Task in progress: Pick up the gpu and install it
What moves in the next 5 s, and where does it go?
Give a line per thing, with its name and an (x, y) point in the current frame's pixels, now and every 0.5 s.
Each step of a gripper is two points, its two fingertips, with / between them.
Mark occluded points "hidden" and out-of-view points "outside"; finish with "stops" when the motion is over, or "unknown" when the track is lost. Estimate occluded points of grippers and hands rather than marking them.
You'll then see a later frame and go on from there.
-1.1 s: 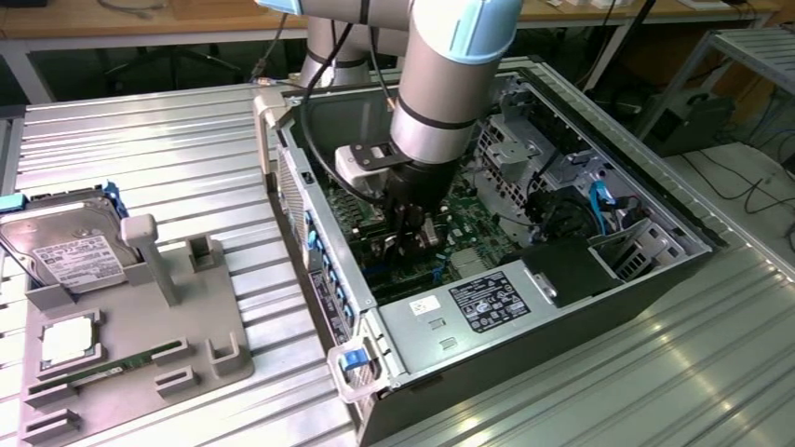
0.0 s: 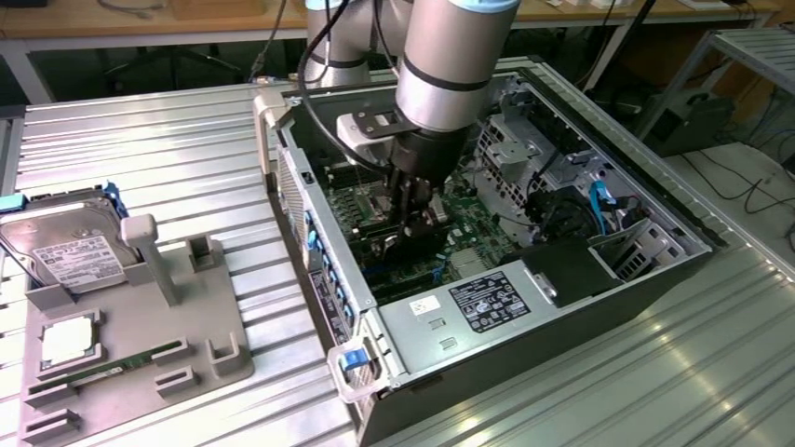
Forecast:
gripper: (396, 226)/(404, 242) (398, 220)/(406, 236) (398, 221)/(406, 236) (401, 227)/(403, 230) (402, 228)/(402, 228) (402, 228)/(402, 228) (402, 228)/(402, 228) (395, 230)/(395, 230) (383, 233)/(383, 234) (376, 235)/(377, 235) (376, 235)/(376, 235)

